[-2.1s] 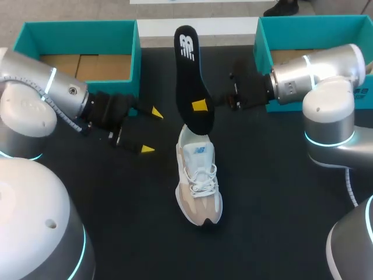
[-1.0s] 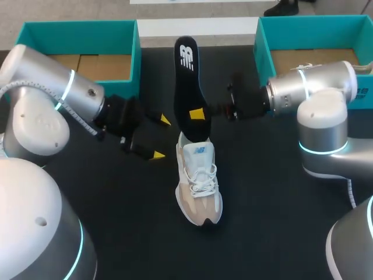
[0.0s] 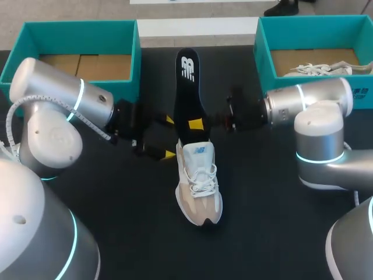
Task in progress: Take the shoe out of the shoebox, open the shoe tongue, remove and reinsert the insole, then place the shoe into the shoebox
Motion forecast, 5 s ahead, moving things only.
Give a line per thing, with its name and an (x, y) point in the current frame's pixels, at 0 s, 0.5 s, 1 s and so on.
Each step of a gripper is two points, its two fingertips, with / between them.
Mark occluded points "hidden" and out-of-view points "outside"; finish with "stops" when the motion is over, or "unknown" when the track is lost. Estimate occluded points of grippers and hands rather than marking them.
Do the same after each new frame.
black insole with white logo: (191, 101) (190, 114) (193, 125) (194, 124) (194, 124) (195, 136) (195, 138) (194, 144) (195, 147) (196, 148) (196, 155)
robot's right gripper: (189, 127)/(189, 127) (189, 139)/(189, 139) (191, 151)/(191, 151) (191, 147)/(191, 145) (189, 140)/(190, 138) (190, 150)/(190, 150) (191, 145)/(191, 143) (192, 146)/(192, 146) (192, 153)/(192, 152) (194, 141)/(194, 140) (192, 153)/(192, 153)

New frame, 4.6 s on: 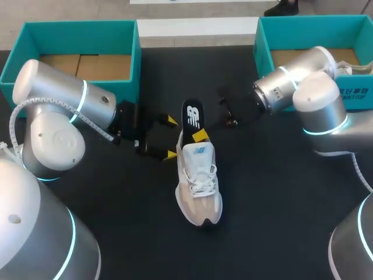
black insole with white logo: (196, 148) (196, 156) (197, 163) (197, 165) (198, 171) (198, 169) (199, 172) stops
robot's right gripper: (194, 141)/(194, 141) (192, 157)/(192, 157) (193, 153)/(193, 152) (194, 151)/(194, 151) (193, 161)/(193, 161) (193, 151)/(194, 150) (194, 153)/(194, 153) (193, 152)/(194, 152) (191, 141)/(192, 140) (194, 119)/(196, 116) (211, 119)/(214, 117)

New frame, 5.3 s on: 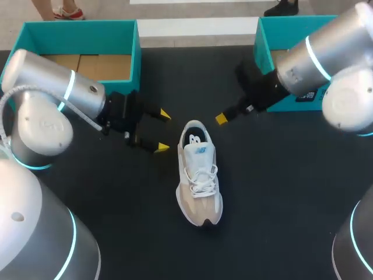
robot's left gripper: (169, 124)/(168, 149) (152, 99)/(144, 125) (135, 87)/(124, 115) stops
robot's right gripper: (218, 123)/(218, 123) (214, 124)/(214, 124) (214, 126)/(214, 126) (197, 131)/(197, 131) (194, 143)/(194, 143) (198, 153)/(198, 153) (201, 154)/(201, 154) (196, 142)/(196, 142) (193, 152)/(193, 152) (195, 154)/(195, 154) (199, 157)/(200, 157)

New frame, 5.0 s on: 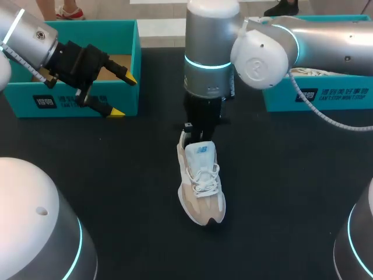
robot's right gripper: (199, 157)/(200, 157) (185, 160)/(209, 157) (182, 160)/(212, 156) (182, 158)/(214, 153) (196, 160)/(204, 159) (197, 156)/(205, 155) (200, 145)/(215, 138) (198, 137)/(216, 114) (188, 138)/(197, 112) (195, 138)/(198, 118) (196, 138)/(197, 130)

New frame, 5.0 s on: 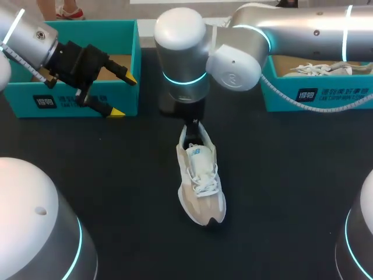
white and beige sneaker: (200, 174) (212, 149) (223, 125) (226, 120) (226, 121) (242, 106) (274, 81) (289, 72) (316, 57) (347, 31) (351, 15)
black insole with white logo: (200, 178) (212, 154) (223, 130) (226, 126) (226, 127) (242, 112) (273, 87) (287, 78) (314, 64) hidden hidden
robot's right gripper: (196, 138)/(197, 130) (205, 122)/(206, 119) (222, 83)/(223, 79) (221, 82)/(222, 78) (223, 75)/(224, 71) (232, 69)/(233, 65) (284, 36)/(285, 32) (291, 33)/(292, 30) (309, 26)/(310, 22) (345, 5)/(345, 1) outside

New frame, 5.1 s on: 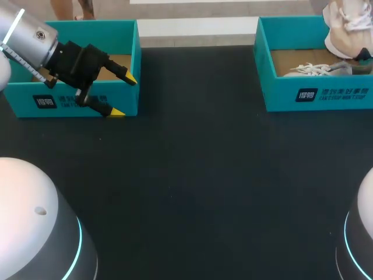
white and beige sneaker: (351, 13) (348, 10) (335, 11) (323, 8) (322, 11) (321, 21) (321, 31) (319, 41) (316, 49) stops
robot's right gripper: outside outside outside outside (369, 7)/outside (369, 19)/(372, 18) (367, 32)/(370, 31) (361, 39)/(365, 39) (355, 48)/(359, 48) (352, 54)/(356, 53) (348, 50)/(361, 49)

